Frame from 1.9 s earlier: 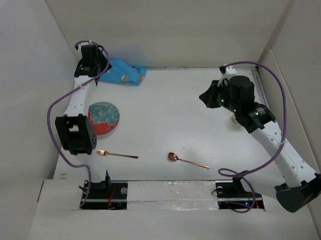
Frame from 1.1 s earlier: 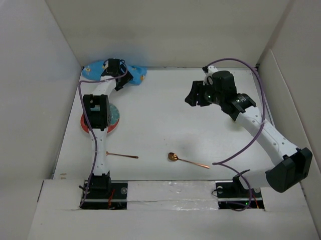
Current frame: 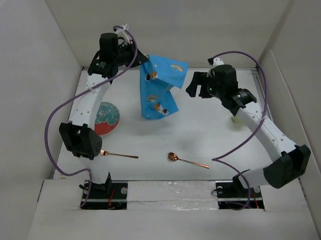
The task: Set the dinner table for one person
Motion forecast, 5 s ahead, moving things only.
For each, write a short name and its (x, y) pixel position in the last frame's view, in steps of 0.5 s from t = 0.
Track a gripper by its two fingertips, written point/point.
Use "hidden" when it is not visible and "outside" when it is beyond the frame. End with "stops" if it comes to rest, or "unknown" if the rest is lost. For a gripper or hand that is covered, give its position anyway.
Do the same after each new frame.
blue patterned placemat: (160, 86) (165, 105) (167, 113) (167, 113) (167, 113) (169, 111) (170, 110) (173, 112) (174, 112) (178, 102) (163, 67)
robot's left gripper: (147, 60)/(149, 59) (173, 108)/(182, 108) (154, 102)/(155, 102) (140, 137)/(152, 133) (143, 138)/(153, 133) (146, 131)/(147, 130) (139, 124)/(140, 123) (136, 123)/(137, 123) (136, 122)/(137, 122) (142, 91)/(143, 91) (131, 56)/(132, 56)
robot's right gripper: (186, 90)/(199, 90) (202, 115)/(202, 115) (194, 114)/(203, 116) (195, 112)/(204, 113) (197, 110)/(201, 111) (197, 110)/(200, 110) (196, 111)/(204, 112) (200, 113)/(209, 114) (203, 114)/(207, 115) (208, 101)/(208, 101) (216, 49)/(216, 49)

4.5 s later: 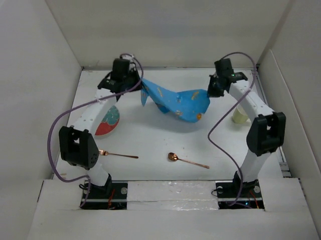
blue patterned placemat: (178, 101) (162, 65) (156, 53) (143, 82) (154, 95) (163, 100) (170, 104) (171, 104) (174, 104) (164, 87) (168, 56)
robot's left gripper: (141, 86)/(143, 85) (132, 55)/(133, 55) (115, 36)/(116, 35) (132, 43)/(136, 40) (139, 100)/(140, 100) (132, 130)/(141, 127) (132, 127)/(140, 123) (136, 124)/(138, 123) (137, 107)/(138, 107) (116, 41)/(117, 40) (110, 44)/(111, 43)
robot's right gripper: (209, 96)/(209, 96) (214, 47)/(214, 47) (216, 54)/(216, 54) (210, 85)/(210, 85) (213, 104)/(213, 104) (212, 106)/(212, 106) (209, 107)/(209, 107) (208, 107)/(208, 107) (211, 94)/(211, 94) (223, 43)/(223, 43) (223, 36)/(223, 36)

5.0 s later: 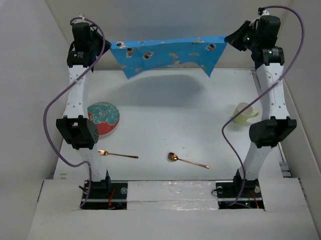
blue patterned placemat: (168, 54) (169, 94) (171, 109) (172, 113) stops
red and teal plate: (100, 119) (100, 119) (100, 119) (100, 119) (100, 119) (100, 119) (100, 119) (100, 119) (100, 119) (118, 113) (142, 106)
robot's left gripper: (110, 44)/(111, 43) (122, 108)/(123, 108) (125, 133)/(126, 133) (125, 136)/(126, 135) (121, 138)/(127, 135) (120, 105)/(122, 104) (118, 89)/(122, 88) (132, 98)/(137, 97) (136, 99)/(142, 99) (132, 100)/(138, 100) (128, 75)/(137, 74)
robot's right gripper: (225, 38)/(225, 38) (214, 106)/(214, 106) (218, 124)/(218, 124) (221, 129)/(221, 129) (221, 131)/(222, 131) (216, 109)/(216, 109) (143, 112)/(146, 112) (115, 114)/(121, 114) (113, 119)/(118, 120) (111, 121)/(111, 121) (137, 101)/(137, 101)

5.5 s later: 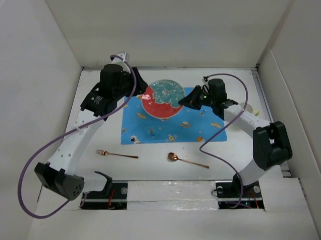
red and teal plate: (164, 99) (172, 109) (174, 115) stops
pale green mug: (244, 113) (244, 113) (244, 113) (244, 113) (244, 113) (242, 113) (230, 104) (213, 87) stops
robot's left gripper: (139, 86)/(147, 84) (141, 93)/(148, 91) (143, 99)/(150, 97) (146, 100)/(150, 99) (146, 109)/(152, 109) (148, 111)/(155, 111) (148, 105)/(155, 105) (146, 105)/(153, 105) (145, 105)/(152, 105) (145, 101)/(150, 101) (144, 95)/(148, 95)
robot's right gripper: (179, 102)/(179, 102) (187, 111)/(187, 111) (186, 116)/(189, 118) (199, 107)/(199, 107) (255, 106)/(260, 110) (249, 116)/(251, 117) (236, 94)/(236, 94) (221, 87)/(221, 87) (220, 89)/(220, 89) (222, 81)/(223, 82) (188, 140)/(192, 138)

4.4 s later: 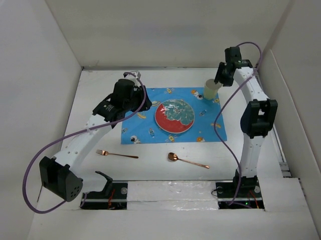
copper spoon: (188, 161) (188, 161) (188, 161) (185, 162) (182, 163) (198, 113) stops
robot's left gripper: (144, 104)/(151, 103) (145, 98)/(148, 97) (142, 82)/(147, 82) (139, 82)/(144, 81) (137, 86)/(142, 85) (138, 90)/(144, 90) (137, 94)/(144, 94) (133, 100)/(140, 99) (116, 92)/(119, 90) (99, 102)/(105, 98) (100, 103)/(107, 100)
robot's right gripper: (217, 83)/(224, 85) (193, 128)/(194, 128) (181, 160)/(188, 155) (182, 161)/(185, 160) (178, 159)/(178, 159) (199, 109)/(199, 109) (201, 110)/(201, 110) (199, 108)/(201, 108) (134, 140)/(138, 137) (113, 161)/(117, 153) (112, 157)/(112, 157)

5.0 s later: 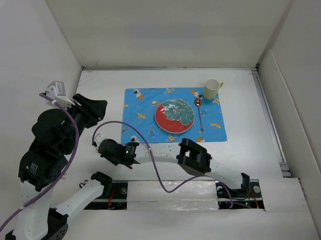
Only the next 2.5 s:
copper fork: (115, 157) (139, 111) (146, 112) (148, 116) stops
robot's left gripper: (100, 103)/(107, 100) (110, 104)/(117, 101) (114, 104)/(120, 102) (115, 106)/(122, 103) (114, 97)/(130, 93) (96, 77)/(118, 68)
robot's right gripper: (113, 155)/(113, 155) (143, 102)/(143, 102) (147, 111)/(147, 111) (147, 115)/(149, 115) (139, 96)/(155, 97) (252, 67)/(266, 79)

